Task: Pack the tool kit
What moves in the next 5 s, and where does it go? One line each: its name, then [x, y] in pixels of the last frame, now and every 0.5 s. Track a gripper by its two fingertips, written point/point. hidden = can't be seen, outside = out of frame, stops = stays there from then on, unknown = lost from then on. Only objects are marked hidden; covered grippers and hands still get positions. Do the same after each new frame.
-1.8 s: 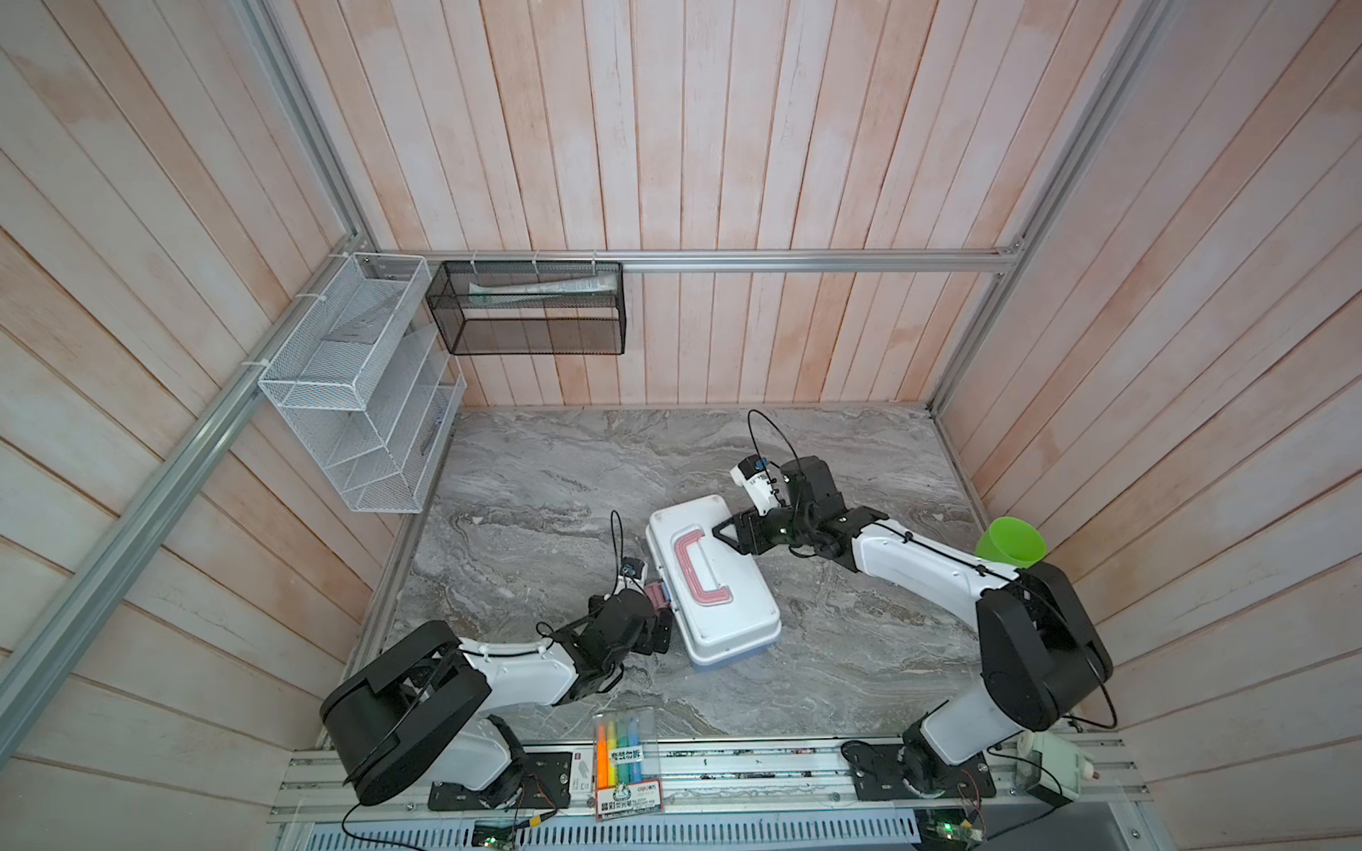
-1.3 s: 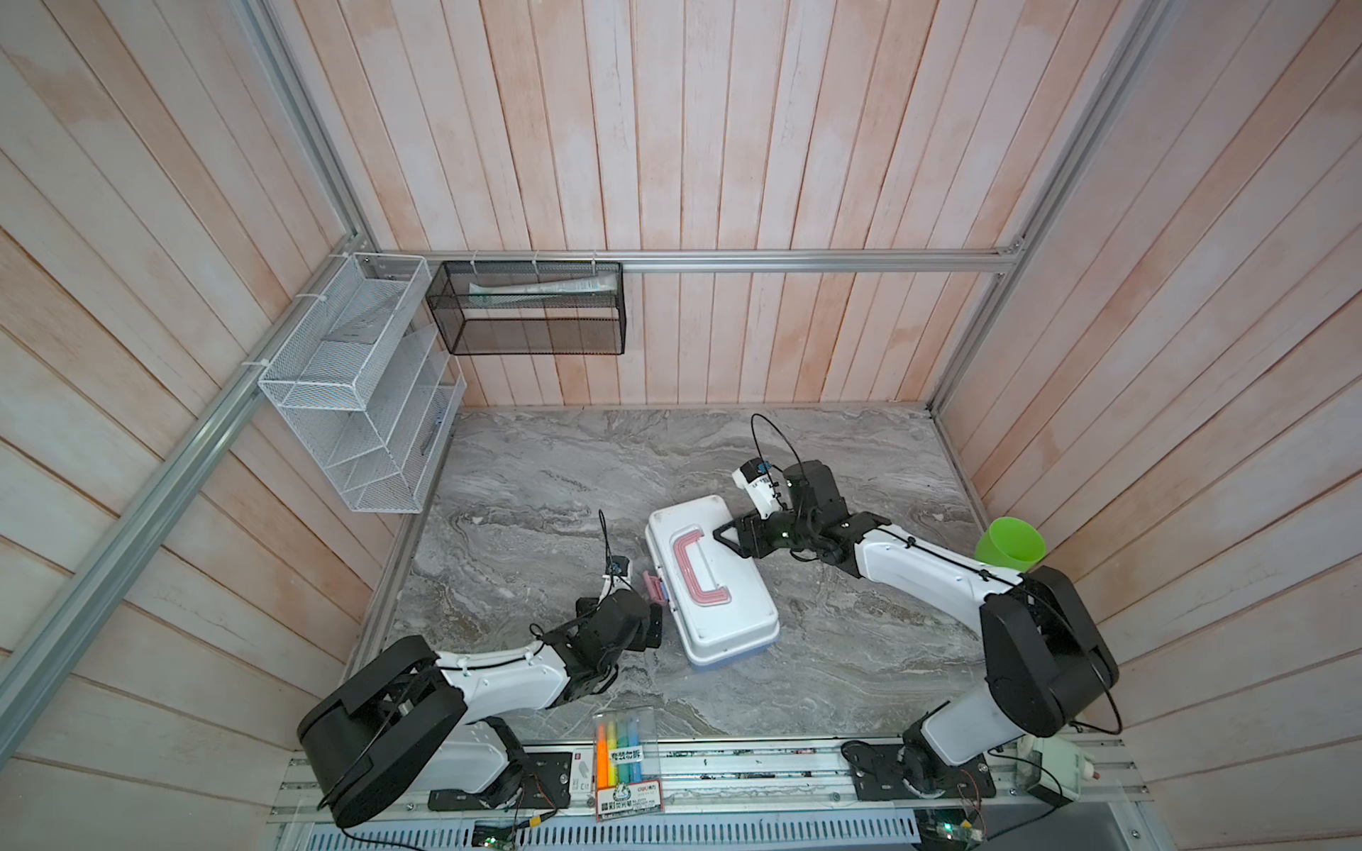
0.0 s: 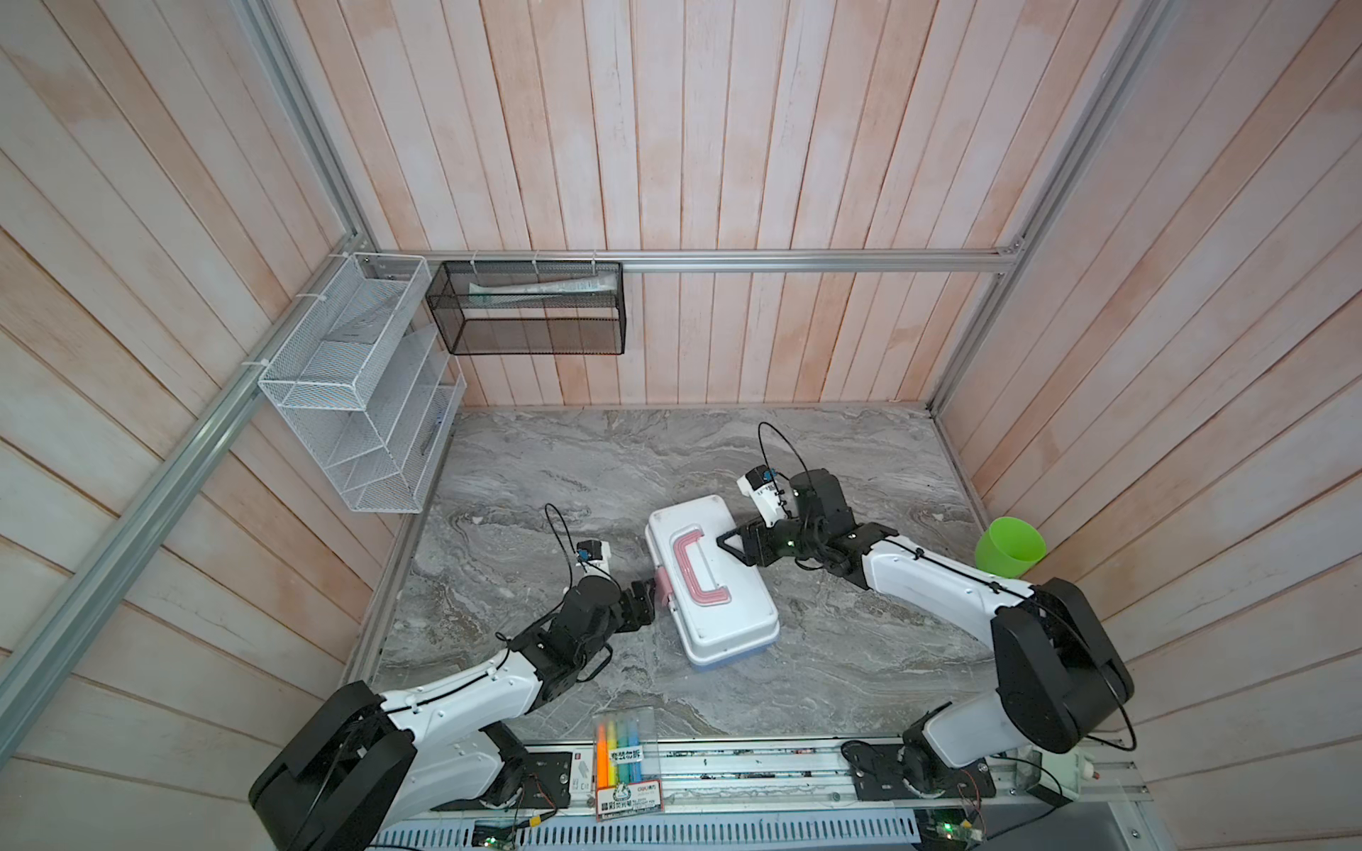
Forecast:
robot's left gripper: [613, 588]/[654, 583] [620, 594]/[656, 588] [621, 600]/[651, 596] [628, 596]/[651, 593] [635, 593]/[655, 590] [625, 587]/[653, 583] [622, 626]/[668, 631] [627, 603]/[675, 609] [615, 600]/[656, 599] [621, 604]/[650, 597] [639, 589]/[652, 585]

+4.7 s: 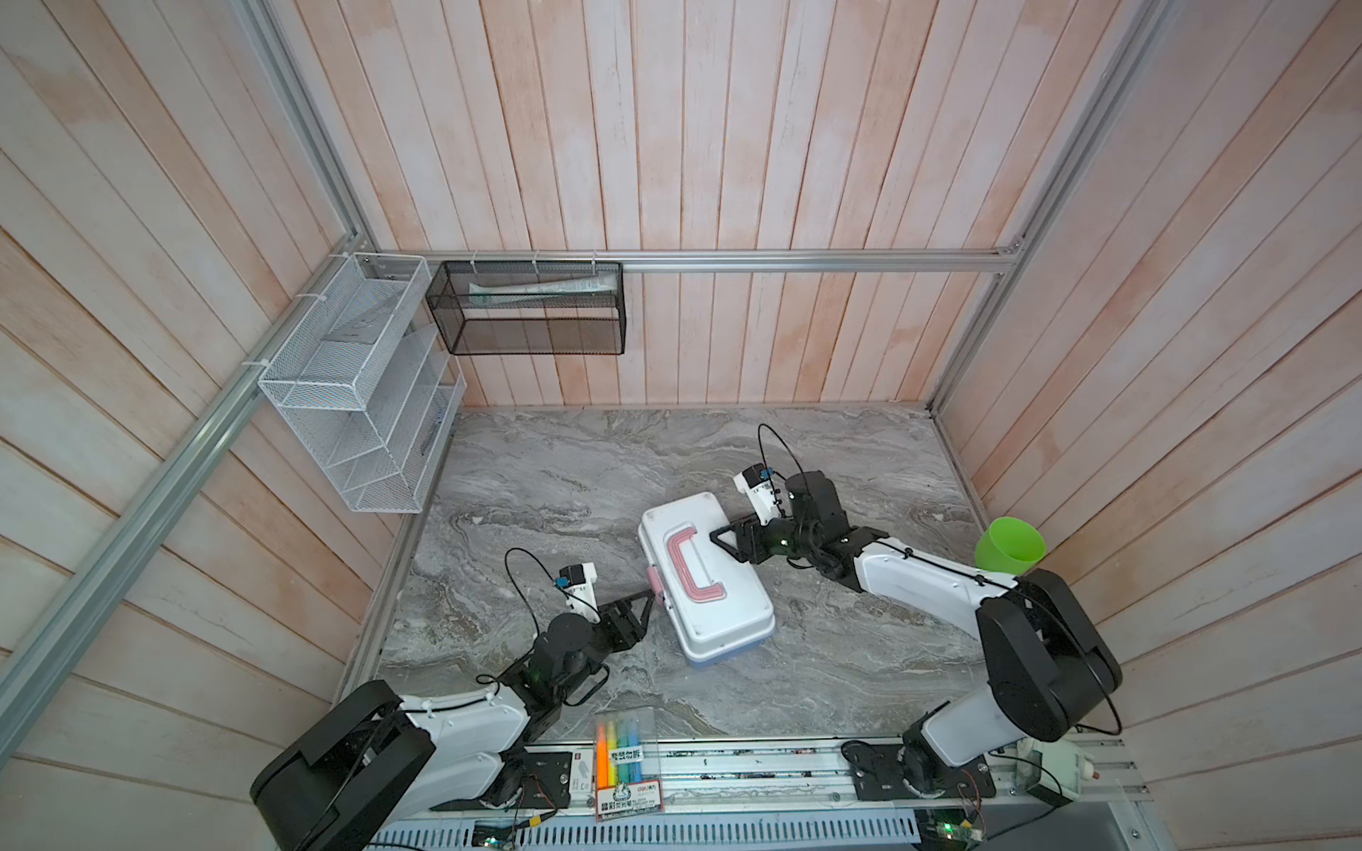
robot's left gripper: [630, 600]/[652, 594] [642, 589]/[652, 586] [643, 588]/[650, 586] [646, 591]/[651, 590] [651, 590]/[655, 589] [653, 589]/[657, 587] [655, 589]/[660, 588] [655, 588]/[660, 587] [634, 583]/[652, 579] [636, 589]/[652, 587] [602, 639]/[626, 634]

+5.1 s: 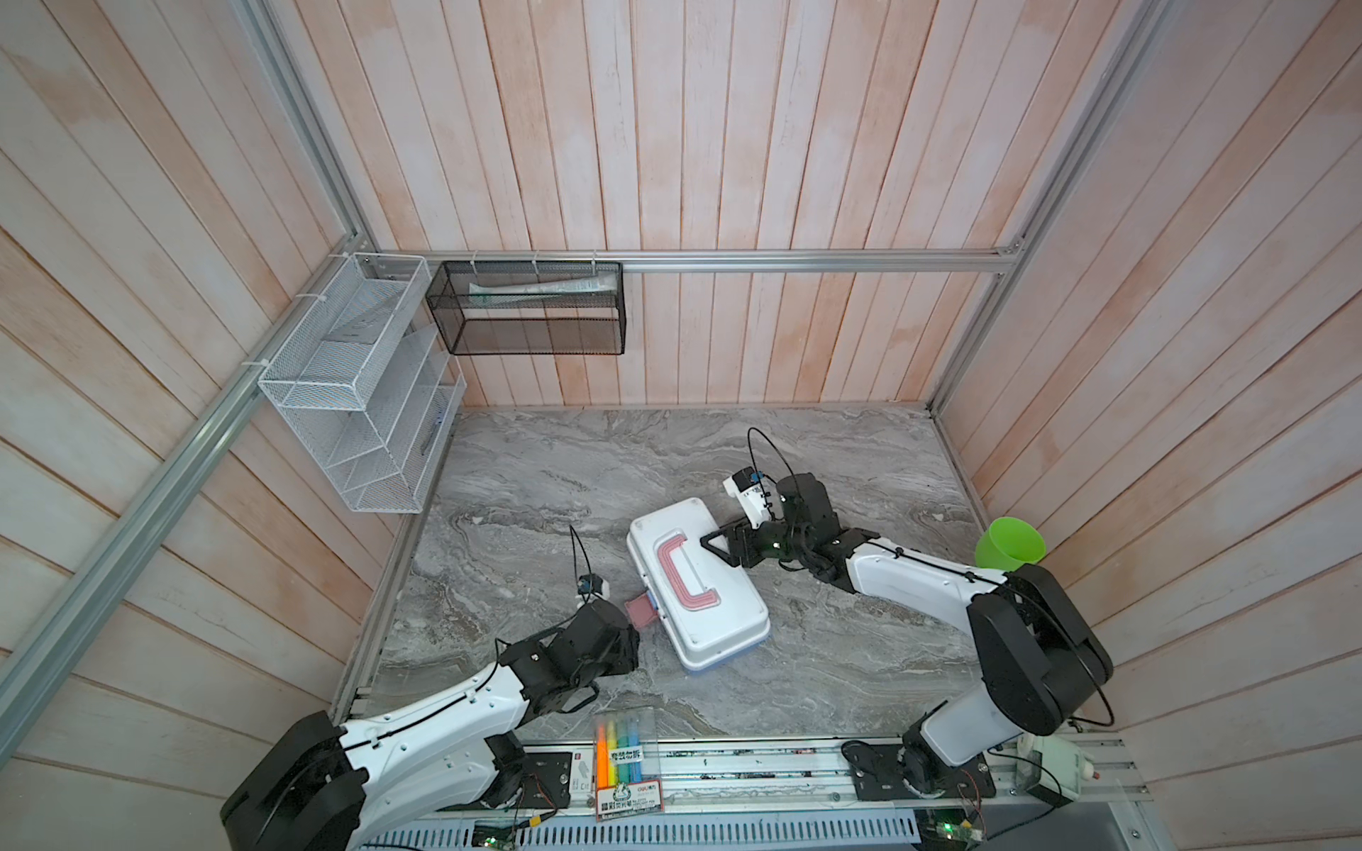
robot's left gripper: [606, 641]/[639, 638] [610, 650]/[651, 651] [616, 631]/[660, 632] [606, 615]/[644, 611] [621, 610]/[653, 605] [642, 607]/[658, 603] stops

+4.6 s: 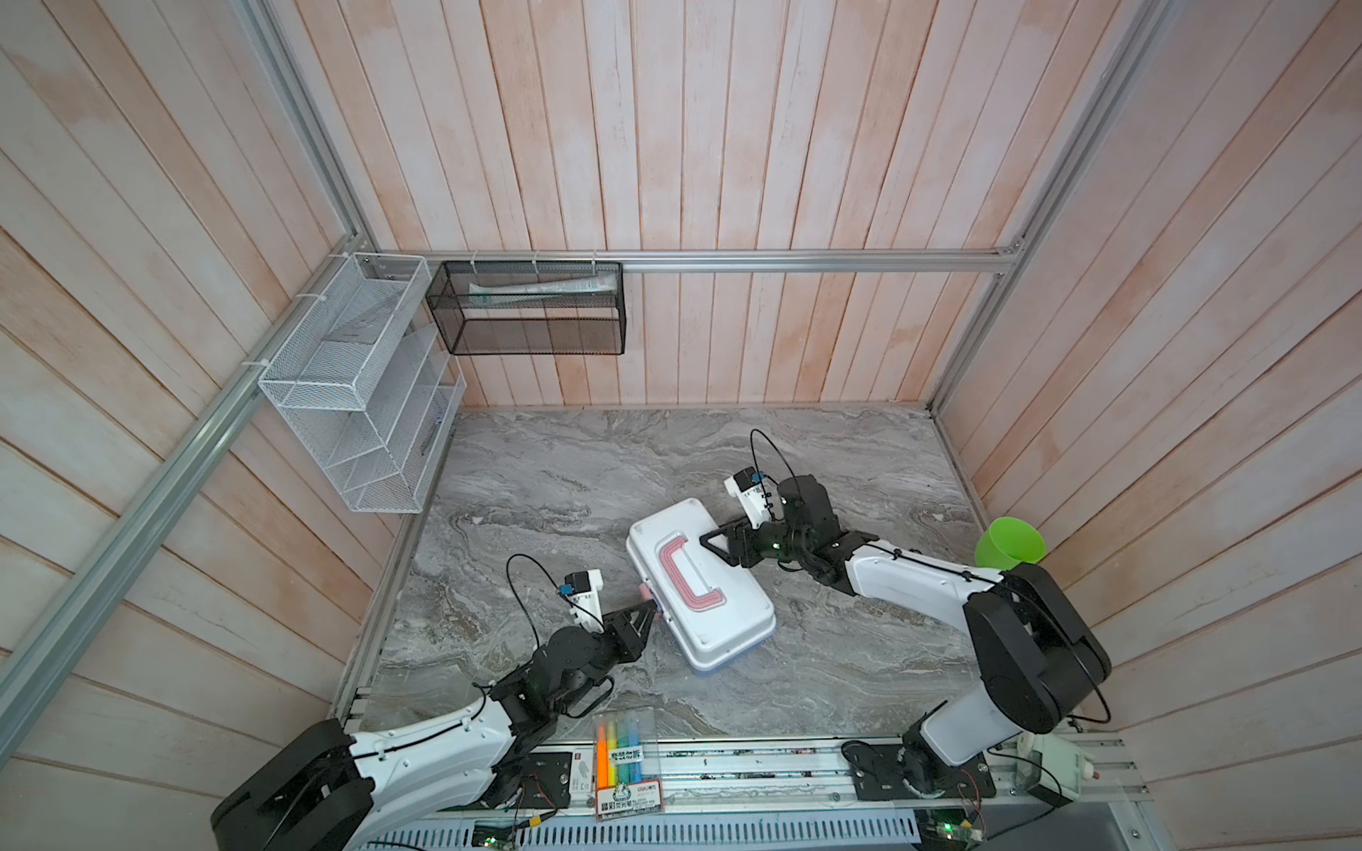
robot's left gripper: [646, 606]/[655, 604] [646, 605]/[654, 603] [647, 608]/[656, 606] [649, 606]/[658, 604] [652, 604]/[659, 602] [653, 604]/[660, 603] [647, 597]/[654, 595] [617, 617]/[621, 615] [639, 613]/[642, 612] [644, 606]/[648, 605] [631, 598]/[633, 597]

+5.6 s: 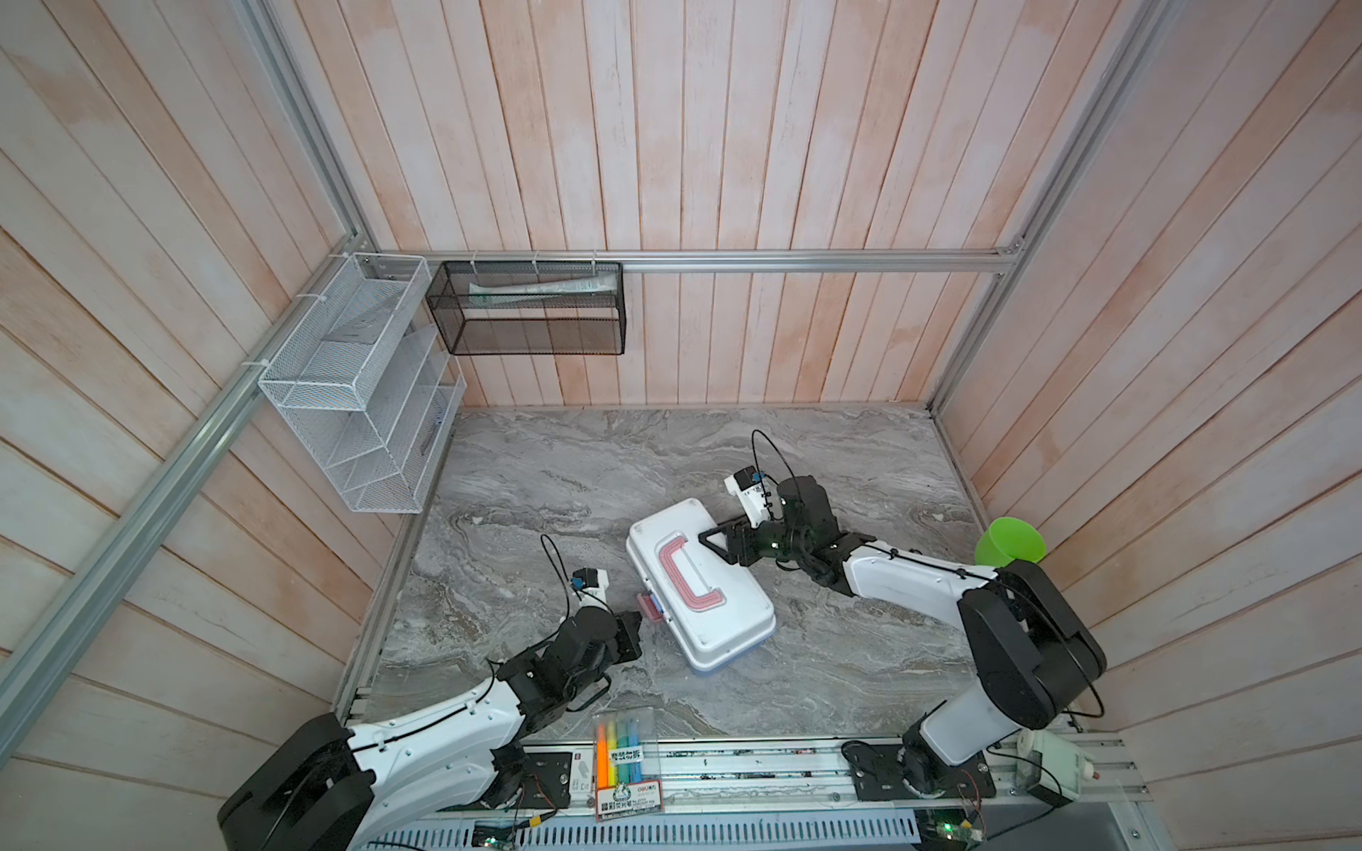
robot's left gripper: [640, 615]/[641, 615] [654, 601]/[655, 601] [654, 600]/[655, 600] [642, 605]/[664, 600] [632, 621]/[654, 615] [608, 639]/[637, 632] [603, 647]/[650, 641] [618, 628]/[667, 629] [608, 629]/[657, 629] [598, 614]/[645, 609] [591, 617]/[635, 608]

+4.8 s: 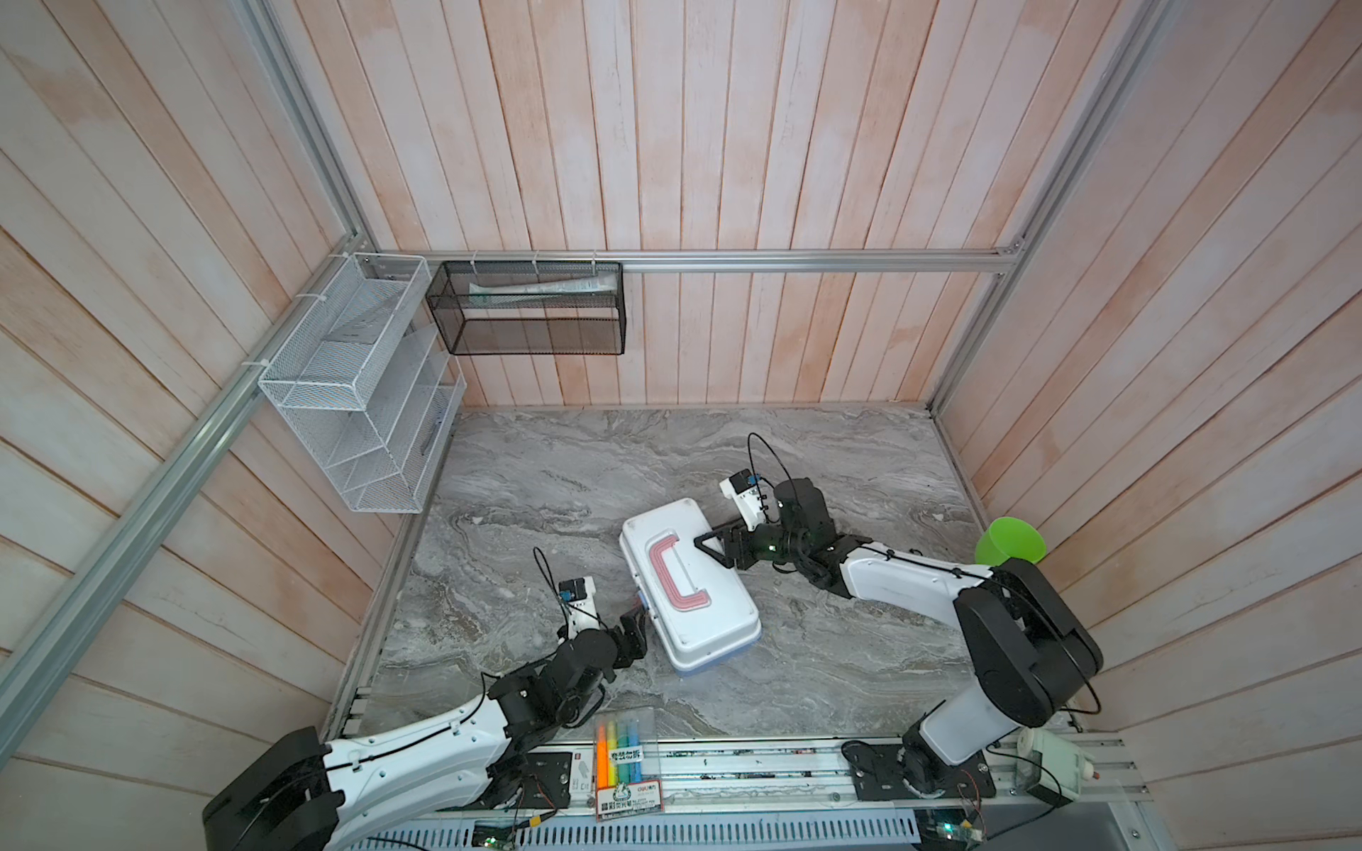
robot's left gripper: [599, 615]/[642, 608] [603, 643]/[650, 641] [607, 633]/[656, 634] [589, 631]/[641, 624] [594, 613]/[640, 605] [612, 620]/[641, 608] [623, 618]/[642, 609] [634, 600]/[644, 595] stops

